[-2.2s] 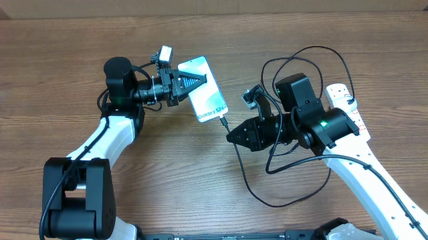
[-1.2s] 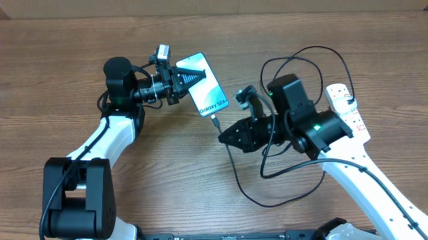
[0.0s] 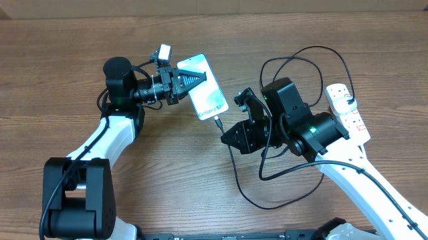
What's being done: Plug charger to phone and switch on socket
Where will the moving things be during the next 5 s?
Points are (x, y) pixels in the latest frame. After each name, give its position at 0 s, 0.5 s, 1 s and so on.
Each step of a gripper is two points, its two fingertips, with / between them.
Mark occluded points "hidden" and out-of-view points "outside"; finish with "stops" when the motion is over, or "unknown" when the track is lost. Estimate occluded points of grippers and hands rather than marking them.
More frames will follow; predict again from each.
Galaxy smartphone with blue screen: (203, 87) (201, 87) (201, 86) (202, 85) (203, 85) (204, 85) (203, 85) (203, 83) (201, 80) (198, 73) (197, 70)
black charger cable plug: (219, 122) (218, 121) (217, 120) (218, 120) (218, 120) (219, 119) (219, 121) (218, 120) (217, 116) (216, 108) (215, 106)
robot's right gripper: (224, 139)/(224, 139) (224, 139)/(224, 139) (223, 137)/(223, 137) (224, 138)/(224, 138) (223, 137)/(223, 137) (221, 136)/(221, 136) (223, 131)/(223, 131) (221, 127)/(221, 127) (219, 121)/(219, 121) (217, 112)/(217, 112) (217, 111)/(217, 111)

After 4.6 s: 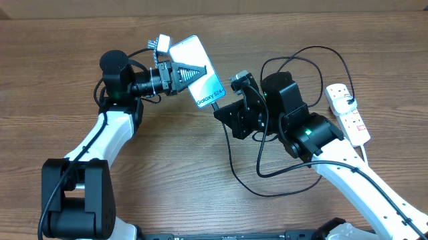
Galaxy smartphone with blue screen: (197, 71) (197, 70) (200, 74) (208, 96) (206, 110) (202, 121) (197, 132) (198, 129) (198, 125) stops
black charger cable plug: (215, 107) (215, 105) (217, 109) (223, 129) (218, 141) (210, 151) (202, 161) (202, 157) (202, 154) (203, 150) (203, 150)
robot's left gripper: (205, 74)/(205, 74) (205, 74)/(205, 74) (211, 79)/(211, 79) (216, 95)/(216, 95) (203, 133)/(203, 132) (198, 131)/(198, 131) (196, 133)/(201, 132) (188, 126)/(197, 124) (187, 123)/(195, 122) (182, 118)/(192, 118) (154, 111)/(181, 110)
robot's right gripper: (217, 111)/(217, 111) (216, 111)/(216, 111) (210, 114)/(223, 106) (243, 111)/(270, 101) (265, 113)/(294, 107) (263, 112)/(291, 107) (263, 110)/(291, 105) (262, 110)/(291, 105) (259, 107)/(287, 104) (254, 105)/(281, 105) (290, 126)/(290, 126)

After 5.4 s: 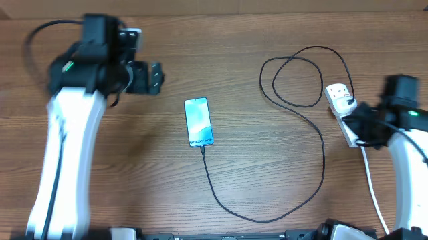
robot's left gripper: (119, 78)/(157, 79) (47, 154)/(100, 139) (18, 211)/(71, 182) (17, 212)/(70, 182) (17, 212)/(70, 182) (17, 212)/(70, 182) (17, 212)/(70, 182) (13, 225)/(66, 194) outside outside outside
robot's right gripper: (356, 127)/(356, 127) (367, 126)/(367, 126) (364, 118)/(364, 118) (362, 116)/(362, 116) (356, 111)/(356, 111) (356, 111)/(356, 111) (359, 115)/(359, 115) outside outside outside outside

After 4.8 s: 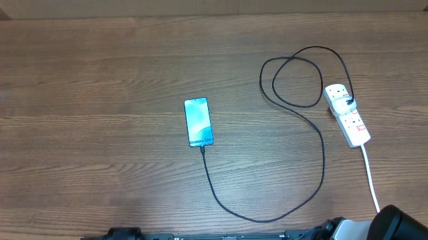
robot's left gripper: outside outside outside outside outside outside (22, 211)/(54, 197) (68, 156)/(96, 141) (80, 154)/(107, 138) (89, 165)/(115, 146) (99, 196)/(126, 175)
robot's right gripper: outside outside (383, 110)/(390, 111) (336, 136)/(352, 124) outside outside outside outside (312, 170)/(358, 144) (301, 142)/(337, 131) (304, 137)/(339, 130)

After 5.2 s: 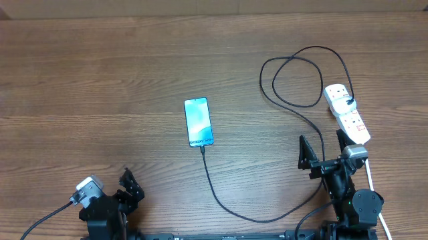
robot's left gripper: (99, 196)/(126, 175) (99, 196)/(126, 175) (99, 196)/(126, 175) (99, 196)/(126, 175) (99, 196)/(126, 175) (99, 196)/(126, 175) (99, 196)/(126, 175) (99, 196)/(126, 175) (92, 145)/(122, 134) (112, 141)/(148, 140) (112, 141)/(148, 141)
robot's right gripper: (303, 137)/(337, 131) (303, 137)/(337, 132) (303, 137)/(337, 132) (303, 137)/(338, 131) (304, 137)/(338, 131) (312, 134)/(347, 133) stops

